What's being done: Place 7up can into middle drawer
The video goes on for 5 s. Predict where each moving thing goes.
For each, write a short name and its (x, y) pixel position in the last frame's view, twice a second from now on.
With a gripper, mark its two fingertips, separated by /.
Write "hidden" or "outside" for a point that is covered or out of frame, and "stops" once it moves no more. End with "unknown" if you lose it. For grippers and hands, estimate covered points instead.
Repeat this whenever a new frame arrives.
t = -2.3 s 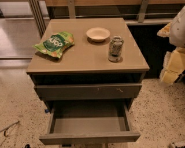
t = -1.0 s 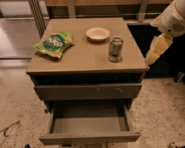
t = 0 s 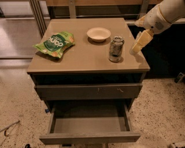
7up can: (116, 49) (116, 49) (116, 49) (116, 49) (116, 49) (116, 49) (115, 49) (115, 49) (116, 50) (118, 56) (120, 61)
robot gripper: (132, 53)/(135, 23) (126, 54)/(130, 26) (121, 55)/(126, 29) (116, 57)/(121, 32) (113, 57)/(117, 33) (111, 54)/(113, 38) (110, 52)/(111, 40) (109, 52)/(111, 40) (110, 53)/(112, 40) (112, 60)/(114, 46) (114, 66)/(114, 51)

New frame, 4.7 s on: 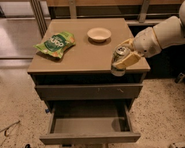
7up can: (120, 61) (119, 66) (116, 80) (113, 98) (112, 104) (109, 108) (104, 113) (104, 114) (103, 117) (100, 119) (98, 120)
robot gripper: (114, 66)/(114, 51) (113, 70)/(114, 55) (110, 84)/(111, 69) (108, 103)/(108, 89) (107, 109)/(106, 95) (105, 114)/(104, 100) (101, 119)/(100, 106) (101, 120)/(100, 108) (100, 123)/(98, 111) (96, 125)/(95, 113) (94, 125)/(93, 114)

